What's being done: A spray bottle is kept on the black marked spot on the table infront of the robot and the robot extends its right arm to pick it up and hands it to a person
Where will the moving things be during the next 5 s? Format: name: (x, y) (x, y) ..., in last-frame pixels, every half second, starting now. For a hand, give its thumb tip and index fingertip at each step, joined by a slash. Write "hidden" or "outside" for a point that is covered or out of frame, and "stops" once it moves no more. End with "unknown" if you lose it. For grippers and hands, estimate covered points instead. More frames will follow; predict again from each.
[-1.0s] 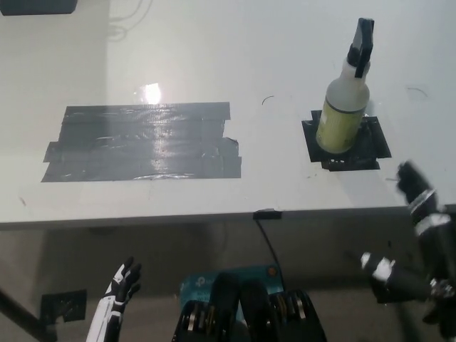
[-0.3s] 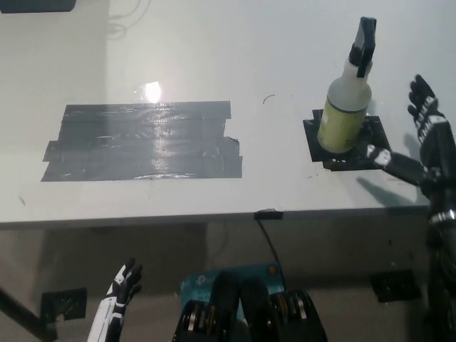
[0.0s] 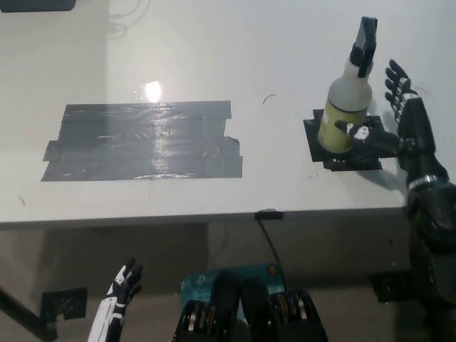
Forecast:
spray bottle with yellow-green label: (346, 101) (346, 101) (345, 98) (341, 90) (336, 90) (331, 72) (272, 97) (238, 91) (224, 36) hidden hidden
left robot hand: (133, 259)/(140, 266) (135, 258)/(142, 265) (134, 254)/(142, 262) (135, 252)/(142, 259) (135, 250)/(144, 257) (137, 252)/(145, 259) (138, 248)/(146, 256) (139, 247)/(147, 254) (140, 247)/(148, 254) stops
right robot hand: (336, 124)/(391, 61) (316, 107)/(373, 56) (314, 98)/(366, 56) (313, 92)/(355, 60) (308, 89)/(346, 70) (301, 68)/(342, 42) (245, 90)/(284, 75) (214, 97)/(252, 87) (229, 117)/(259, 81) (286, 182)/(313, 114) (321, 261)/(348, 180)
human hand: outside outside outside outside outside outside (256, 26)/(270, 56) (238, 12)/(255, 38) outside outside outside

